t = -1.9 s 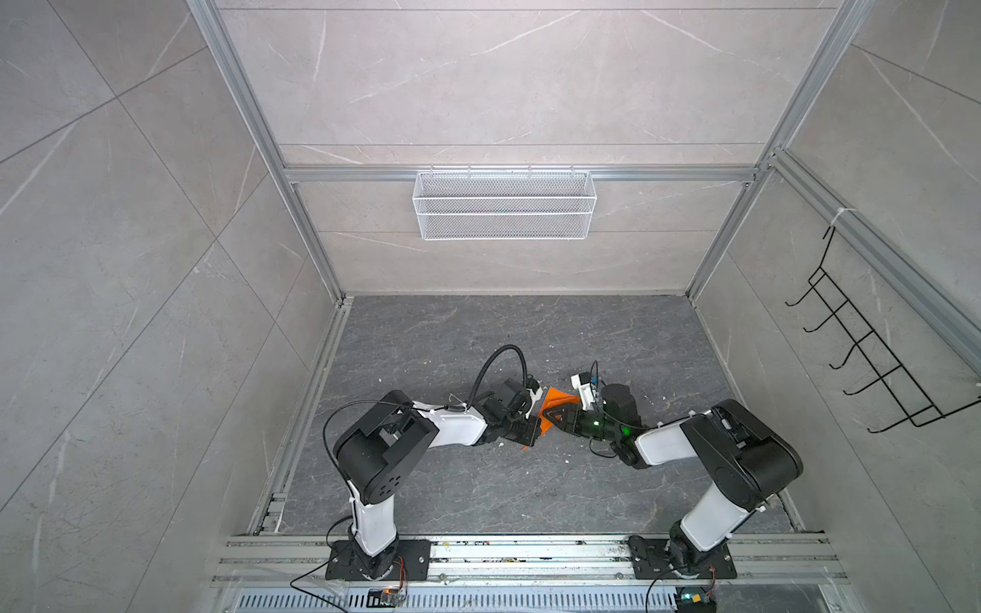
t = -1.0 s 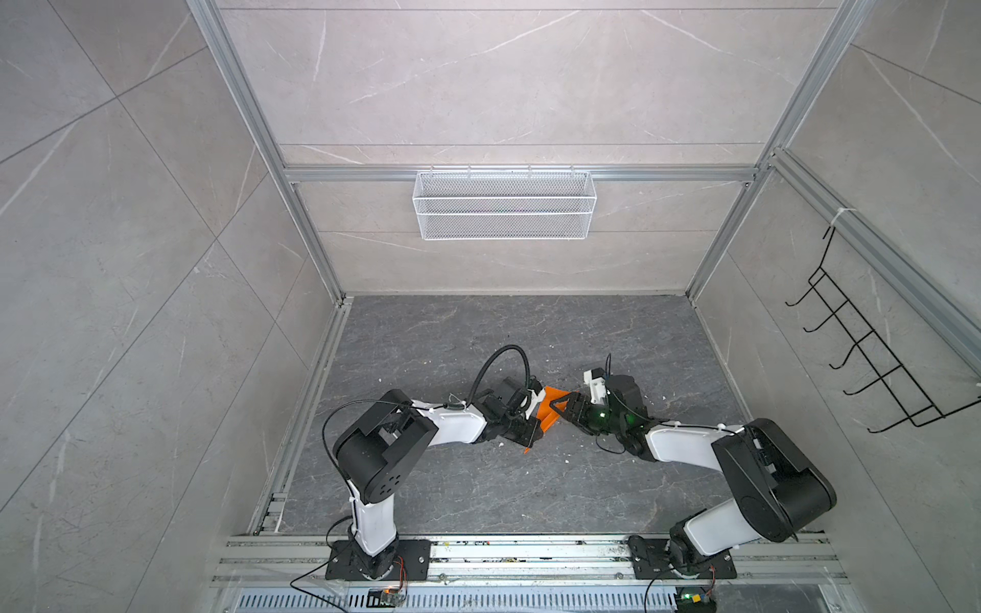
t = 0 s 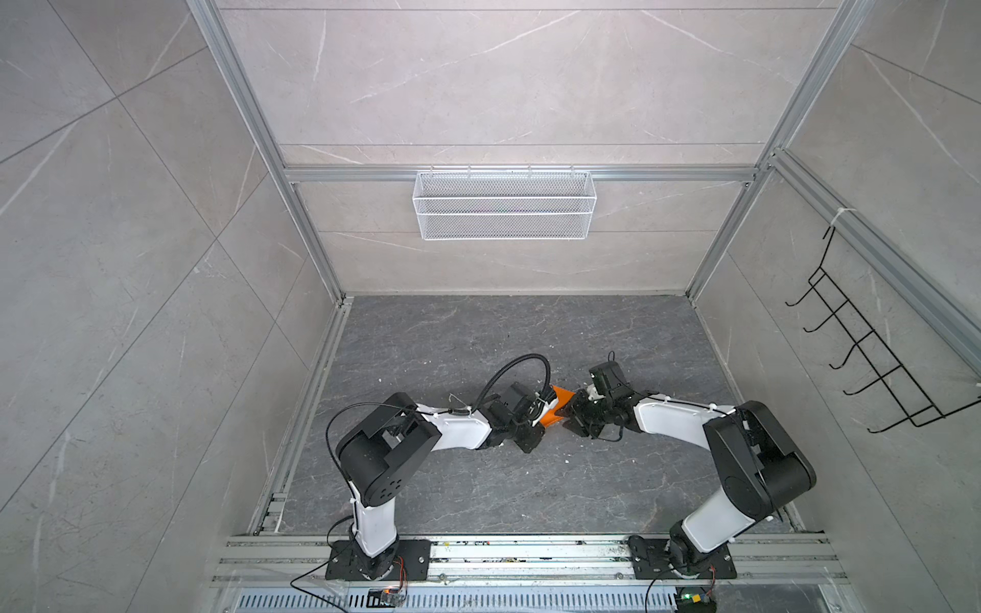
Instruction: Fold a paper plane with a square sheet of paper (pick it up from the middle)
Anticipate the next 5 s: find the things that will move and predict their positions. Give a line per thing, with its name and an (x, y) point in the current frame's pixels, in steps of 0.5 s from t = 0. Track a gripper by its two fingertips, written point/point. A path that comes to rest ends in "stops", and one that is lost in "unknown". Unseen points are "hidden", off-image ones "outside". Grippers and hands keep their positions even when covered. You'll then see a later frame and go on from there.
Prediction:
left gripper: (543, 435)/(530, 451) (540, 442)/(525, 456) (540, 444)/(524, 457) (542, 442)/(525, 457) (540, 437)/(525, 452) (532, 425)/(524, 438) (530, 423)/(524, 437) (530, 422)/(524, 435) (530, 422)/(524, 434) stops
right gripper: (561, 406)/(567, 425) (564, 405)/(567, 425) (566, 405)/(567, 425) (567, 405)/(569, 425) (567, 395)/(578, 417) (563, 396)/(571, 409) (539, 406)/(542, 412) stops

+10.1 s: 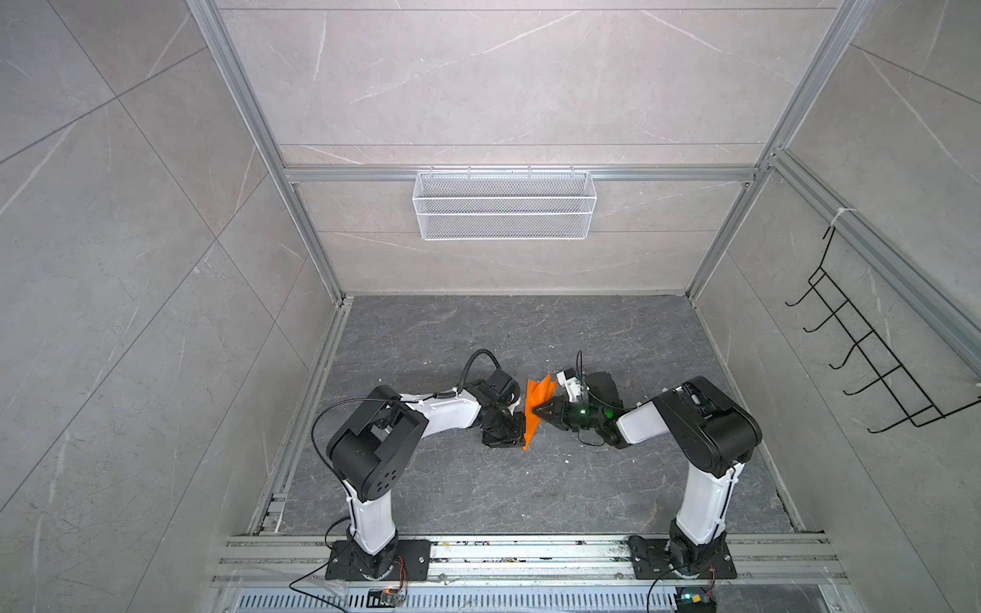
right gripper: (533, 408)/(537, 414) (535, 408)/(538, 414) (535, 406)/(538, 412) (539, 401)/(542, 407) (539, 399)/(542, 405) (539, 398)/(542, 404) (546, 389)/(550, 395) (558, 376)/(561, 382) (551, 384)/(554, 390) (546, 389)/(549, 395) (556, 382)/(559, 388)

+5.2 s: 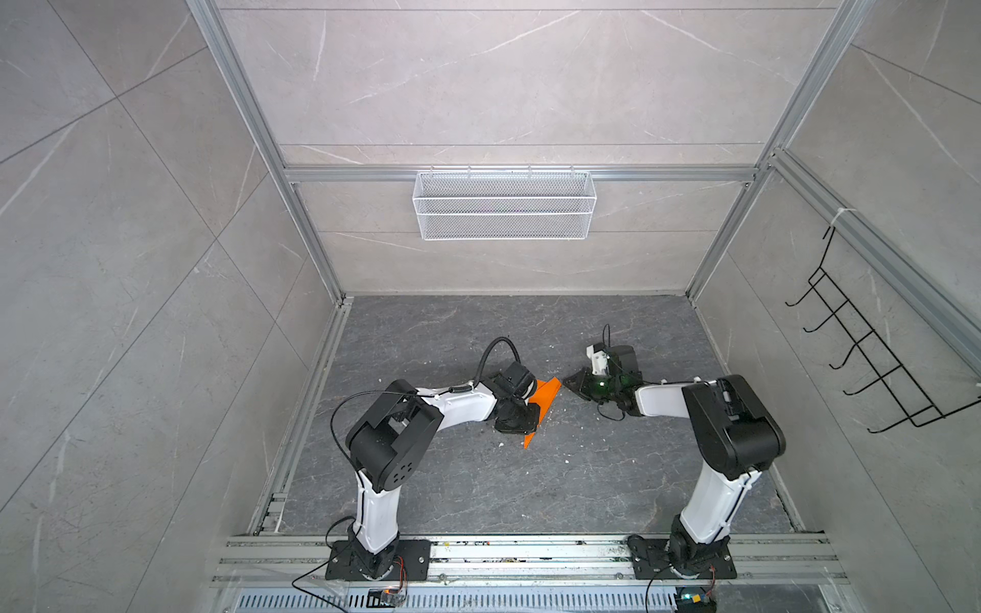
left gripper: (538, 420)/(533, 429) (538, 420)/(533, 429) (536, 423)/(531, 433) (534, 428)/(530, 439) (544, 423)/(539, 434) (544, 426)/(538, 438) (547, 420)/(541, 432) (544, 424)/(538, 436) (541, 428)/(535, 440) (537, 432)/(530, 444) (489, 397)/(489, 411)
right gripper: (561, 379)/(564, 385) (548, 400)/(551, 405) (539, 411)/(542, 416) (537, 409)/(540, 415) (541, 409)/(544, 415) (543, 409)/(546, 415) (543, 409)/(546, 415) (543, 409)/(546, 415) (542, 409)/(546, 415) (540, 408)/(543, 414) (541, 400)/(544, 408)

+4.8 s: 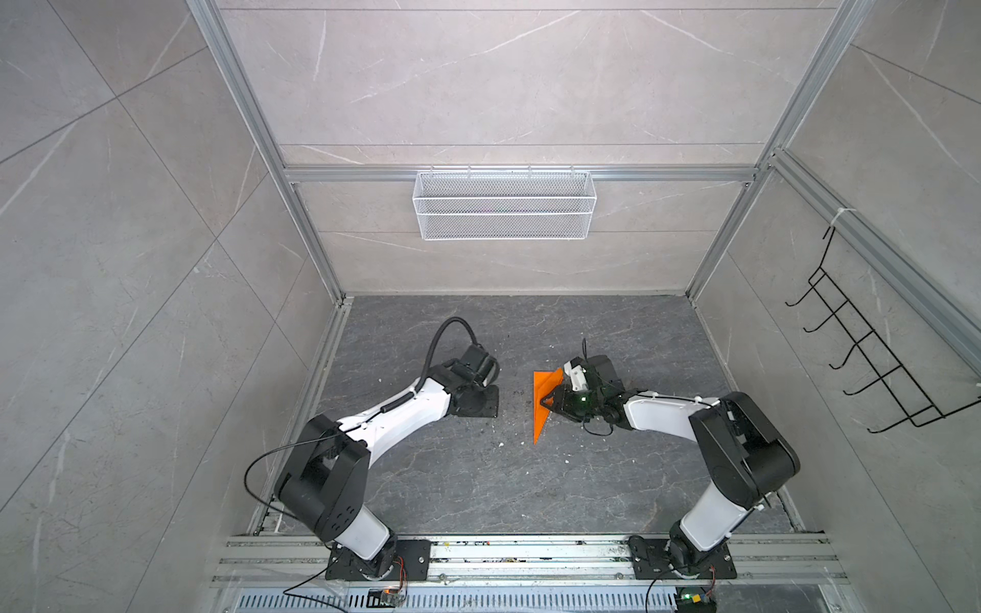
orange folded paper: (547, 397) (546, 399) (546, 403) (514, 395) (499, 402) (500, 405) (501, 406) (501, 406) (492, 400) stops
left gripper: (497, 400)/(495, 414) (477, 392)/(479, 407) (473, 389)/(476, 405) (468, 388)/(471, 401) (477, 391)/(480, 402) (498, 402)/(499, 412) (506, 409)/(504, 420) (503, 412)/(500, 423) (500, 397)/(495, 409) stops
right gripper: (541, 400)/(544, 406) (541, 401)/(543, 411) (539, 400)/(540, 411) (523, 391)/(522, 402) (505, 400)/(507, 406) (507, 405)/(510, 411) (507, 405)/(510, 411) (506, 405)/(509, 411) (537, 375)/(543, 392) (552, 378)/(555, 395) (566, 380)/(567, 397)

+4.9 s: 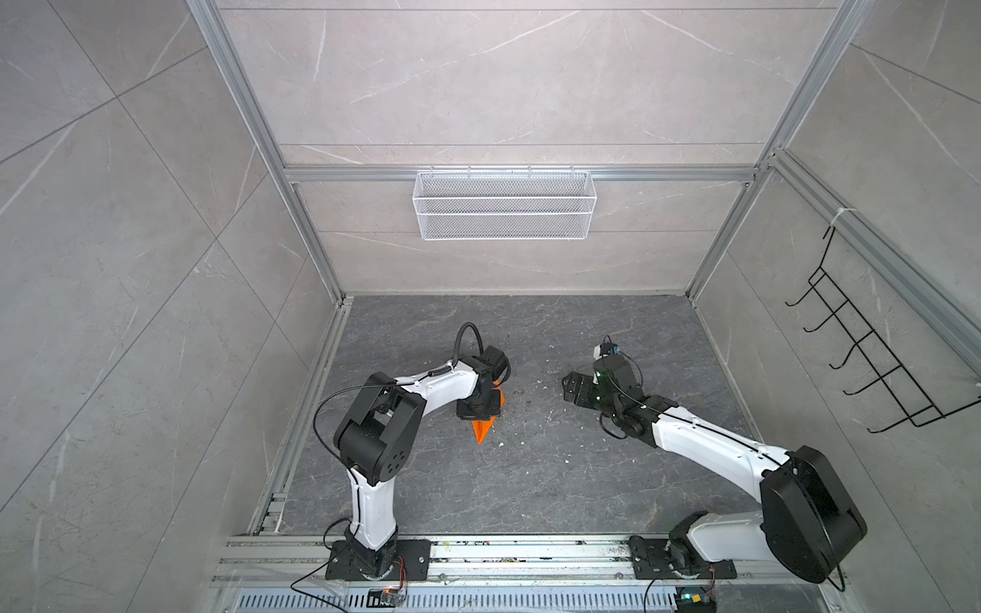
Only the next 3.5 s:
orange folded paper: (486, 406) (497, 383) (504, 369) stops
left gripper: (498, 405)/(491, 417) (510, 383)/(502, 393) (517, 368)/(510, 377) (519, 363)/(511, 373) (509, 335)/(494, 343) (432, 380)/(429, 391) (405, 398)/(407, 411) (409, 396)/(411, 410)
right gripper: (564, 380)/(566, 397) (572, 380)/(572, 397) (577, 377)/(577, 394) (580, 368)/(580, 385) (603, 347)/(597, 366) (617, 373)/(614, 389) (617, 386)/(616, 403) (613, 386)/(613, 403)

